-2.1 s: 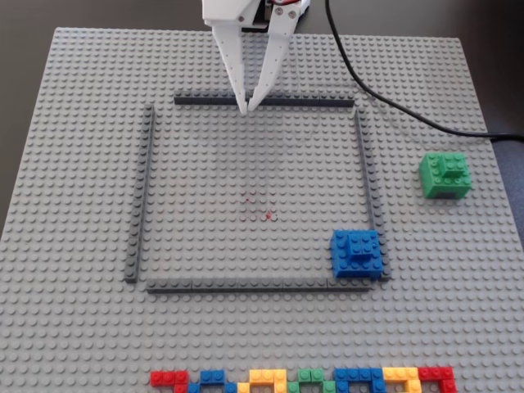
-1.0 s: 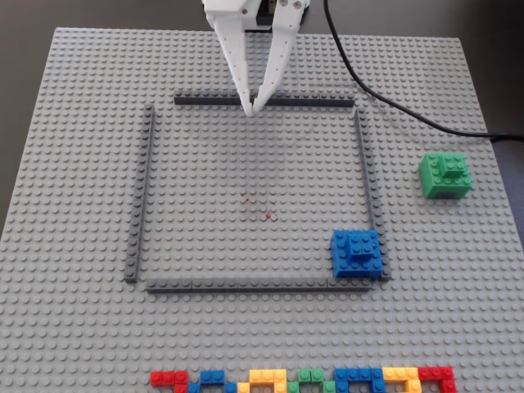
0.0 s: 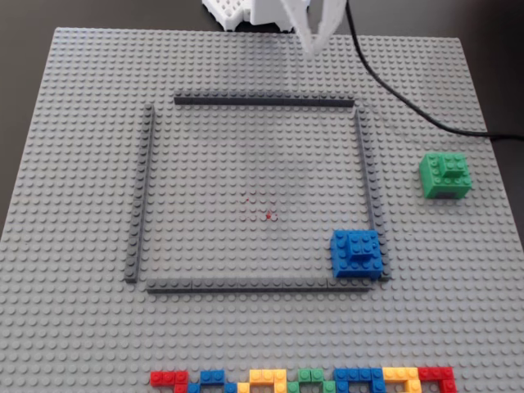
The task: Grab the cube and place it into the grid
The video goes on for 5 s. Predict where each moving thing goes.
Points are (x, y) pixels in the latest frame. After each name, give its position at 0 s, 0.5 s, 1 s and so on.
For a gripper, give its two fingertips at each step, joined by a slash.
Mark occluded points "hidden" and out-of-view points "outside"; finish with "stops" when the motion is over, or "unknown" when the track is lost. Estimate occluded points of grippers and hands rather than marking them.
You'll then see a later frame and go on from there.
white gripper: (309, 55)/(315, 52) (382, 29)/(388, 26) (439, 56)/(446, 52) (462, 114)/(470, 111) (457, 140)/(465, 137) (446, 150)/(483, 147) (437, 159)/(488, 156) (429, 166)/(480, 164) (429, 166)/(479, 163) (430, 162)/(481, 160) (439, 159)/(490, 157)

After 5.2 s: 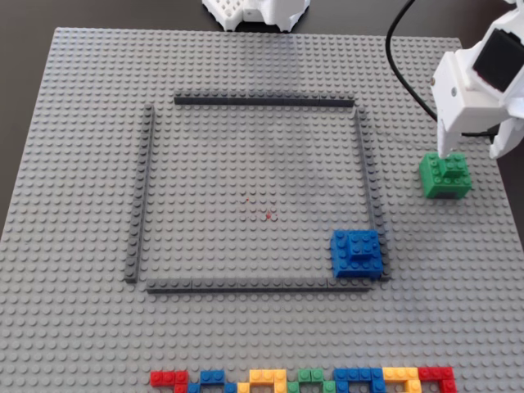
green brick cube: (445, 175) (445, 175) (445, 175) (438, 174) (423, 146) (366, 146) (319, 172) (309, 204) (306, 236) (307, 251) (311, 254)
white gripper: (443, 157)/(494, 156) (439, 166)/(485, 164) (439, 168)/(469, 164) (432, 165)/(459, 161) (415, 134)/(444, 128) (354, 130)/(385, 124) (304, 157)/(337, 151) (294, 191)/(326, 185) (292, 224)/(323, 218) (293, 239)/(324, 233) (297, 242)/(328, 236)

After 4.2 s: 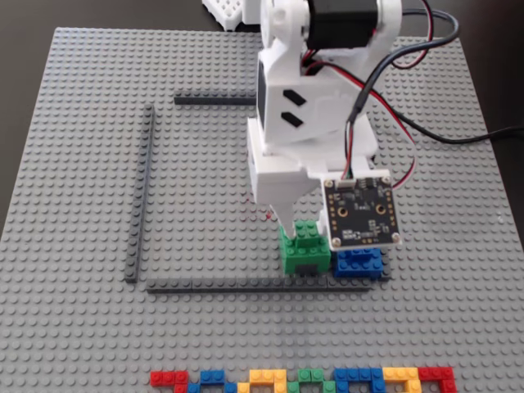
white gripper: (291, 237)/(322, 232) (295, 240)/(326, 234) (299, 243)/(329, 237) (297, 243)/(327, 237) (293, 243)/(323, 235) (293, 244)/(323, 236) (295, 246)/(326, 239) (298, 248)/(329, 241) (299, 244)/(334, 237) (300, 238)/(340, 232) (301, 231)/(347, 226)

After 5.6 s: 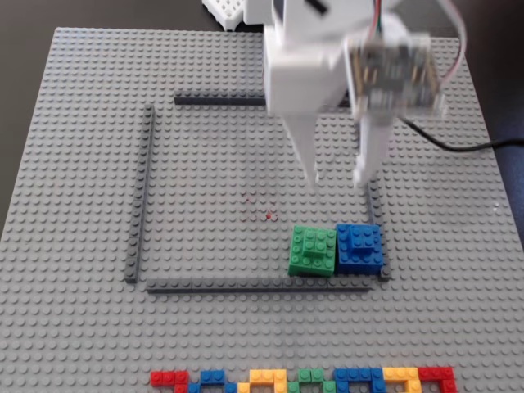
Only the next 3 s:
white gripper: (313, 188)/(359, 184) (337, 65)/(346, 60) outside (279, 80)/(286, 76) (277, 87)/(283, 83) (272, 99)/(279, 95) (268, 111)/(274, 107)

